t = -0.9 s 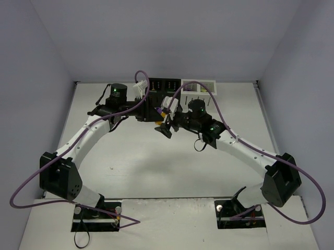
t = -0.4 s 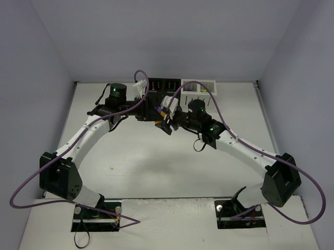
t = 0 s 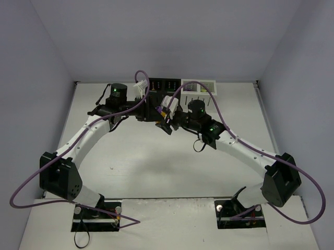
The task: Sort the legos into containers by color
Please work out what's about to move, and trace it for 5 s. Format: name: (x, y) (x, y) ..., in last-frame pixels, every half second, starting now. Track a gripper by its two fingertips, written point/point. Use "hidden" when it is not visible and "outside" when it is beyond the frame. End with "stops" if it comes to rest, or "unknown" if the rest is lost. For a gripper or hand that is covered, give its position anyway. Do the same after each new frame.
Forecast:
purple lego brick: (157, 115) (157, 115) (157, 116) (157, 116) (156, 114) (147, 108) (134, 103) (127, 102) (129, 102) (135, 105) (145, 117)
orange lego brick: (161, 118) (161, 119) (162, 120) (162, 120) (167, 119) (168, 110) hidden hidden hidden hidden hidden
robot's left gripper: (160, 118)/(164, 118) (159, 117)/(163, 118) (157, 115)/(161, 116) (158, 115)/(161, 115) (158, 115)/(161, 116) (151, 110)/(154, 110) (126, 101)/(131, 101) (124, 101)/(130, 101) (126, 101)/(131, 101) (133, 103)/(138, 104) (144, 115)/(148, 120)
robot's right gripper: (156, 123)/(162, 111) (157, 124)/(162, 112) (157, 126)/(163, 113) (157, 125)/(163, 113) (159, 126)/(165, 113) (168, 123)/(175, 113) (153, 89)/(162, 80) (150, 88)/(158, 81) (148, 89)/(160, 78) (154, 87)/(167, 79) (154, 100)/(165, 97)

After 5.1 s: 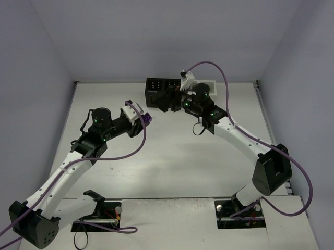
purple lego brick: (146, 119) (146, 118) (146, 119) (148, 120) (156, 117) (196, 82) (192, 86) (190, 88) stops
robot's left gripper: (144, 116)/(148, 121) (143, 114)/(147, 119) (145, 116)/(149, 121) (147, 117)/(150, 122) (143, 112)/(154, 126) (125, 105)/(143, 112) (116, 106)/(133, 109) (114, 106)/(132, 108) (108, 104)/(127, 105) (91, 101)/(112, 101) (86, 125)/(106, 123)
robot's right gripper: (152, 103)/(163, 100) (151, 114)/(159, 111) (148, 118)/(155, 114) (147, 120)/(151, 118) (157, 116)/(159, 115) (197, 79)/(201, 79) (194, 82)/(197, 81) (187, 83)/(199, 80) (207, 84)/(228, 83) (227, 108)/(249, 110) (221, 116)/(243, 119)

